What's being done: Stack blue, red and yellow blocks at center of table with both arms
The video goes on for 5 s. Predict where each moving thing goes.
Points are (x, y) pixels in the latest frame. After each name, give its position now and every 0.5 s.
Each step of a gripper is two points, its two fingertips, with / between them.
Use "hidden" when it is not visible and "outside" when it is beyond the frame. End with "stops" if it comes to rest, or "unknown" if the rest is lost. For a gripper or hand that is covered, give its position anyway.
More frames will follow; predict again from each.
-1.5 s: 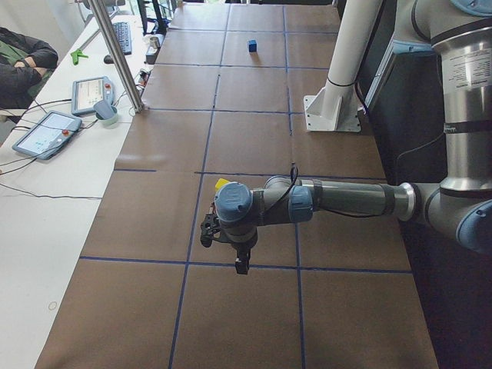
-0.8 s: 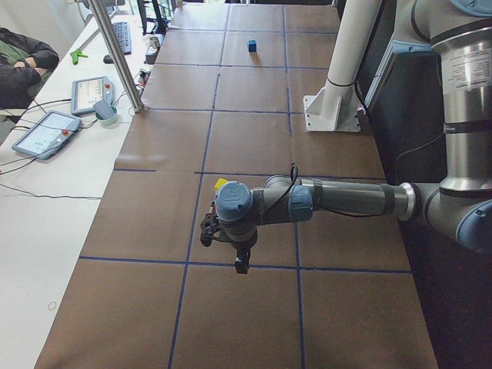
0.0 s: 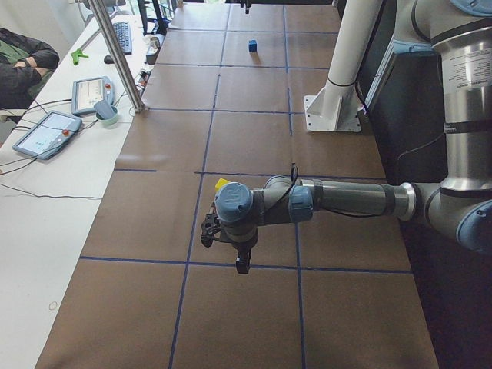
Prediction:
blue block: (252, 46) (252, 46) (252, 46) (252, 46) (251, 46) (248, 46) (245, 68) (242, 91) (241, 104) (243, 108) (243, 108)
robot's right gripper: (245, 14)/(240, 8) (247, 31)/(243, 25) (250, 40)/(246, 33) (253, 46)/(249, 39) (254, 50)/(249, 44) (249, 51)/(247, 47) (241, 68)/(240, 64) (240, 99)/(240, 93) (243, 112)/(244, 105) (244, 114)/(244, 107) (234, 106)/(235, 95)

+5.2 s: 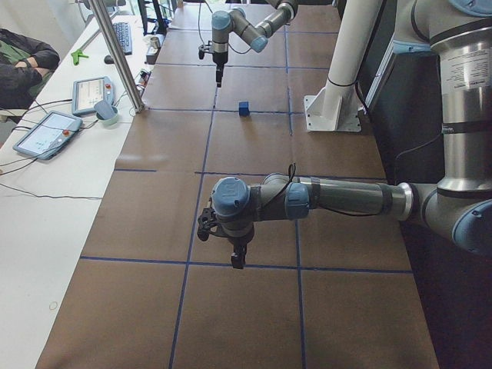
red block: hidden hidden hidden hidden (221, 207) (222, 206) (222, 205) (219, 196) (217, 186) (221, 164) (232, 132)
robot's left gripper: (242, 262)/(246, 234) (217, 247)/(227, 221) (209, 228)/(224, 207) (212, 201)/(226, 184) (216, 205)/(227, 188) (219, 213)/(230, 196) (221, 211)/(229, 199) (221, 208)/(228, 199) (213, 202)/(219, 191) (218, 167)/(222, 157) (236, 129)/(238, 121)
robot's right gripper: (220, 88)/(221, 79) (208, 42)/(206, 34) (228, 11)/(223, 5) (242, 7)/(237, 0) stops

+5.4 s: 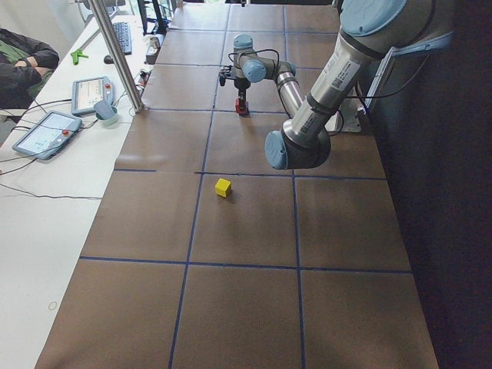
robot's left gripper: (242, 111)/(242, 104) (245, 105)/(245, 98) (247, 104)/(246, 98) (245, 104)/(245, 98) (245, 105)/(245, 99) (245, 107)/(245, 100) (241, 102)/(241, 90) (227, 113)/(231, 99) (218, 159)/(228, 146) (220, 185)/(230, 170) (220, 194)/(229, 178)

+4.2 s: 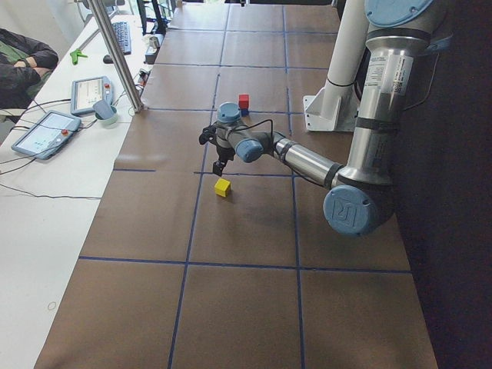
yellow block: (223, 188) (223, 188) (223, 188) (223, 182) (224, 164) (225, 145) (231, 127) (237, 110) (244, 93) stops
robot's left gripper: (220, 174)/(231, 159) (220, 190)/(230, 175) (219, 195)/(228, 180) (219, 196)/(226, 182) (222, 190)/(227, 181) (223, 155)/(226, 146) (234, 115)/(235, 107) (241, 97)/(241, 90) stops

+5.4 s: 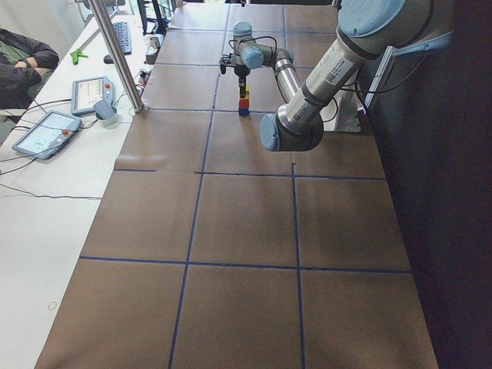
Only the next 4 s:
robot's left gripper: (243, 98)/(242, 91) (242, 98)/(241, 89) (235, 90)/(236, 77) (219, 110)/(225, 96) (203, 175)/(214, 156) (217, 252)/(224, 226) (233, 272)/(238, 245) (240, 277)/(243, 249) (240, 276)/(243, 248)

